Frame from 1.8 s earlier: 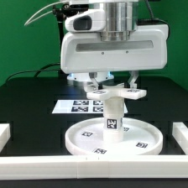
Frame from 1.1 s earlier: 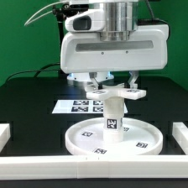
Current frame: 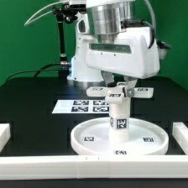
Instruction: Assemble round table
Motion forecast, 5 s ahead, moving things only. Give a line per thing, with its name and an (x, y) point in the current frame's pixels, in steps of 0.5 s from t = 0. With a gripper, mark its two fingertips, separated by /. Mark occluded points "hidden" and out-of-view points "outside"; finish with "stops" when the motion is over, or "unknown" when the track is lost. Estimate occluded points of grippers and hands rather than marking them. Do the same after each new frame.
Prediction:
gripper: (113, 92)/(127, 96) (117, 91)/(123, 97) (118, 91)/(124, 98) (121, 76)/(132, 82) (117, 78)/(138, 82) (117, 79)/(148, 78) (111, 82)/(145, 76) (114, 83)/(142, 75) (119, 85)/(134, 75) (121, 85)/(127, 76) (124, 88)/(119, 79)

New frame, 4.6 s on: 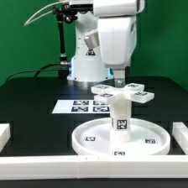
white round tabletop: (121, 140) (121, 140) (121, 140) (121, 140) (118, 140) (116, 140) (114, 139) (111, 138) (110, 138) (111, 139) (112, 139)
white cylindrical table leg: (120, 126) (120, 126) (120, 126) (120, 126) (117, 125) (115, 125) (113, 125) (111, 125) (110, 125) (110, 125) (112, 125)
white cross-shaped table base: (122, 98) (122, 98) (122, 98) (121, 98) (118, 97) (116, 97) (114, 97) (112, 96) (111, 97) (112, 97) (113, 97)
gripper: (122, 86)/(125, 76) (124, 89)/(119, 79) (122, 92)/(118, 82) (121, 98)/(118, 86) (118, 97)/(116, 88) (116, 97)/(115, 89) (112, 97)/(119, 89) (109, 97)/(122, 90) (100, 95)/(120, 90) (100, 94)/(122, 92) (103, 92)/(123, 93)

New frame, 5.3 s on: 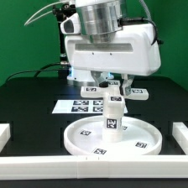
white round tabletop: (113, 139) (116, 140) (118, 142) (120, 143) stops
white cylindrical table leg: (113, 125) (115, 126) (118, 128) (119, 129) stops
white cross-shaped table base: (114, 97) (117, 98) (119, 100) (120, 100) stops
gripper: (106, 92)/(123, 94) (112, 93)/(121, 97) (118, 92)/(124, 97) (116, 80)/(128, 85) (112, 84)/(136, 86) (109, 86)/(141, 85) (107, 88)/(141, 84) (107, 89)/(140, 83) (111, 89)/(137, 82) (116, 90)/(129, 83) (124, 90)/(123, 84)

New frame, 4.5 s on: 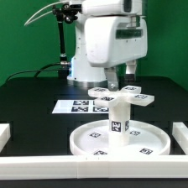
white round tabletop: (120, 143) (120, 143) (120, 143) (120, 143) (119, 143) (118, 142) (116, 141) (116, 141) (114, 141) stops
white cylindrical table leg: (119, 129) (119, 129) (119, 129) (119, 129) (119, 128) (118, 128) (115, 127) (115, 127) (114, 127) stops
white cross-shaped table base: (120, 100) (120, 100) (120, 100) (120, 100) (120, 100) (119, 100) (117, 100) (116, 100) (114, 99) stops
gripper: (116, 90)/(129, 83) (124, 90)/(123, 84) (125, 90)/(115, 84) (122, 94)/(113, 86) (123, 98)/(114, 89) (120, 101)/(112, 92) (118, 99)/(113, 93) (117, 99)/(114, 93) (110, 99)/(117, 93) (106, 98)/(121, 94) (102, 97)/(123, 95)

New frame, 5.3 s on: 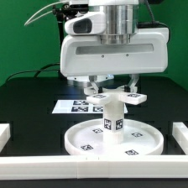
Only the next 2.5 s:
white round tabletop: (114, 141) (118, 141) (122, 141) (122, 142) (126, 142) (126, 143)
white cylindrical table leg: (113, 127) (117, 127) (122, 127) (121, 128) (125, 128) (125, 128)
white cross-shaped table base: (114, 100) (118, 100) (121, 100) (121, 100) (126, 100) (126, 100)
gripper: (103, 97)/(125, 95) (104, 96)/(127, 96) (112, 95)/(132, 97) (114, 95)/(130, 99) (121, 95)/(131, 99) (120, 81)/(137, 85)

